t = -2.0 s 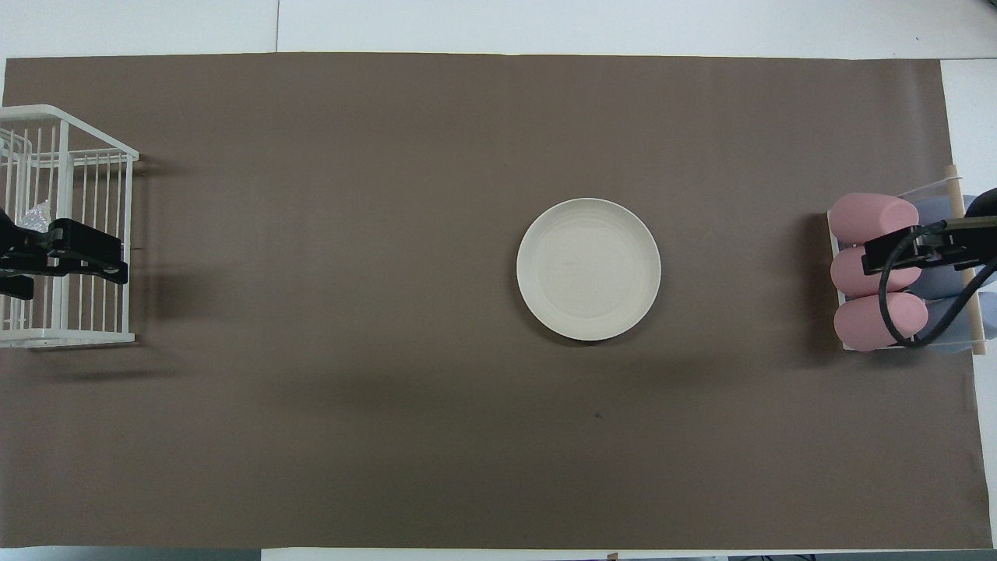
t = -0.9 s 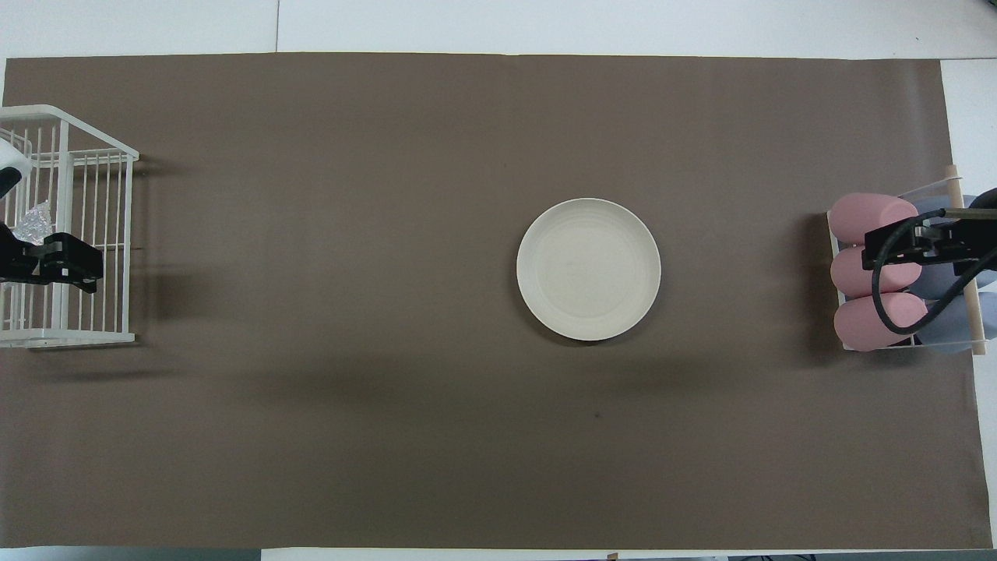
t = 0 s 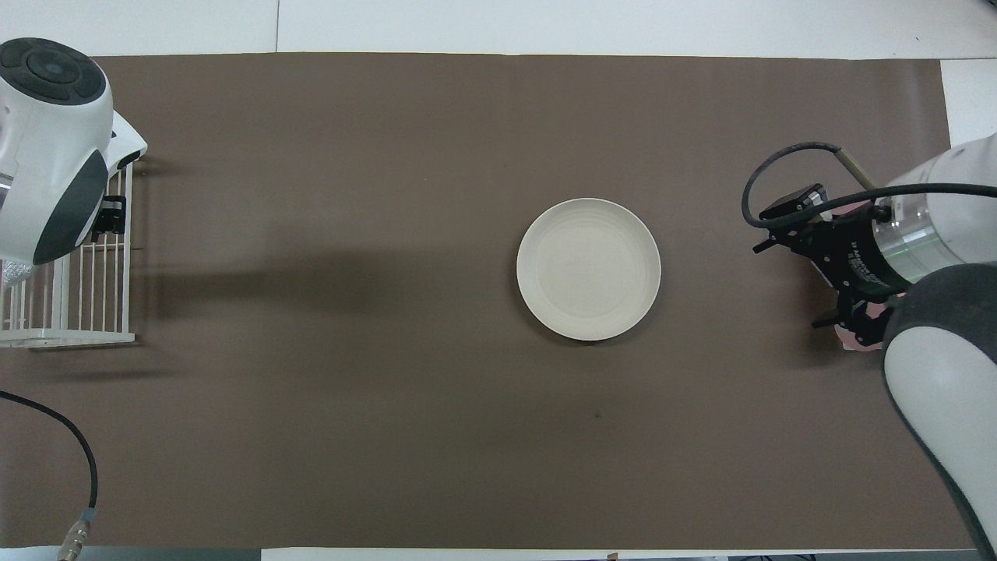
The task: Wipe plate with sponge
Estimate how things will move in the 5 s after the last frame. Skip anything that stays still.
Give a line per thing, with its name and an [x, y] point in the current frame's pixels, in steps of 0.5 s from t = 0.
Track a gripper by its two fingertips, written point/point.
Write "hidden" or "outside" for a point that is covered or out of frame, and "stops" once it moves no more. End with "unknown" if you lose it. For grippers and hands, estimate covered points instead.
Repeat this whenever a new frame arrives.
silver mesh sponge: [17, 262] [17, 262] [38, 265] [98, 273] [174, 287] [275, 325] [320, 341] [336, 346] [336, 348] [334, 351] [377, 337]
robot's left gripper: [90, 234]/[3, 226] [54, 243]/[29, 240] [40, 239]/[36, 239] [95, 249]/[90, 250] [158, 268]/[155, 270] [253, 321]/[253, 323] [297, 340]/[298, 342] [310, 343]/[310, 344] [309, 346]/[309, 347] [309, 349]/[309, 350] [303, 350]/[306, 364]
robot's right gripper: [818, 315]/[762, 248] [694, 346]/[662, 264] [606, 338]/[595, 251] [486, 365]/[487, 279] [453, 352]/[455, 267] [411, 344]/[419, 258] [333, 358]/[337, 277] [351, 388]/[354, 309] [344, 370]/[345, 324] [338, 358]/[339, 348] [365, 348]/[364, 340]

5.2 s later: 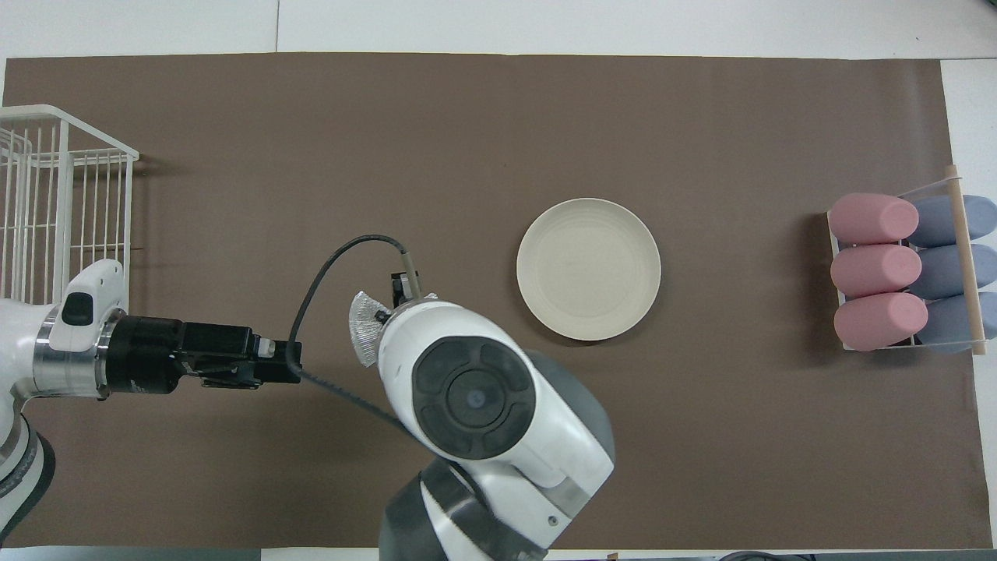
silver mesh sponge: [399, 329] [503, 301] [531, 304] [565, 296] [606, 287] [592, 294] [571, 304] [597, 294] [590, 295] [552, 307] [513, 292]
robot's left gripper: [297, 353]/[299, 371] [279, 366]/[257, 382] [241, 370]/[198, 378] [235, 360]/[189, 375] [239, 359]/[191, 374] [239, 358]/[191, 372] [245, 355]/[196, 369] [245, 355]/[196, 369] [244, 354]/[195, 369] [243, 351]/[194, 365] [244, 346]/[194, 360]
robot's right gripper: [412, 323]/[411, 316] [520, 287]/[519, 282] [540, 300]/[538, 295] [580, 291]/[578, 286] [622, 275]/[619, 271] [608, 281]/[605, 277] [568, 303]/[565, 299] [632, 273]/[629, 268] [587, 293]/[584, 289] [562, 302]/[560, 297] [519, 284]/[517, 278]

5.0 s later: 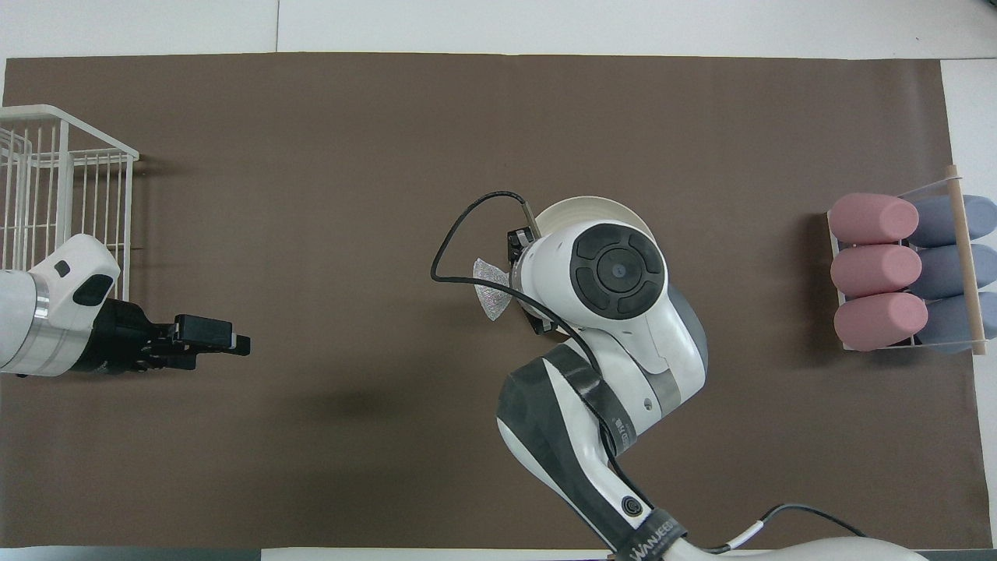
silver mesh sponge: [511, 291] [462, 326] [449, 344] [446, 346] [446, 346] [446, 346] [446, 346] [437, 342] [404, 336] [348, 341] [261, 368]
robot's left gripper: [244, 345]/[194, 360] [280, 326]/[243, 354] [306, 288]/[289, 334] [369, 267]/[360, 319] [413, 290]/[397, 340] [409, 312]/[393, 355] [416, 332]/[412, 340] [409, 336]/[408, 338] [377, 328]/[377, 330] [317, 321]/[315, 323] [251, 358]/[248, 360]
robot's right gripper: [518, 284]/[516, 278] [465, 323]/[464, 316] [455, 342]/[454, 334] [453, 345]/[451, 337] [453, 345]/[452, 337] [453, 345]/[452, 337] [453, 345]/[452, 337] [462, 353]/[457, 335] [567, 357]/[530, 287] [745, 262]/[679, 221] [843, 277]/[766, 262]

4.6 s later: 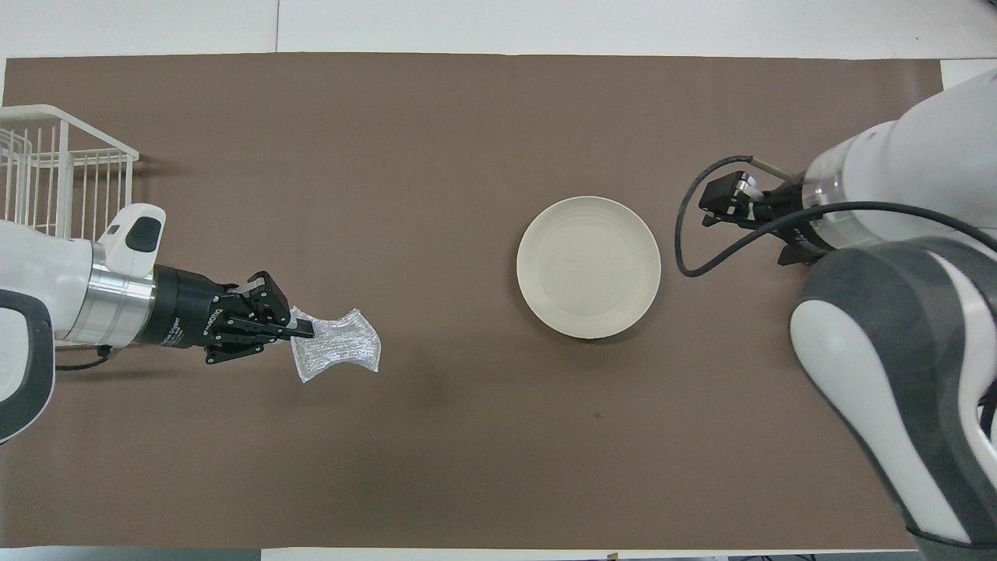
silver mesh sponge: [335, 344] [239, 375] [133, 364] hidden hidden hidden hidden hidden hidden [44, 226] [40, 221]
robot's left gripper: [307, 331]/[305, 333] [227, 360]/[224, 361] [130, 342]/[126, 343] [39, 287]/[34, 288] [13, 223]/[9, 223] [26, 221]/[22, 221] [41, 218]/[17, 217] [77, 218]/outside [92, 213]/[6, 228] [74, 225]/outside [96, 289]/[8, 314]
robot's right gripper: [787, 252]/[717, 220] [850, 283]/[772, 272] [902, 266]/[821, 270] [958, 252]/[876, 257] [949, 251]/[867, 255] stops

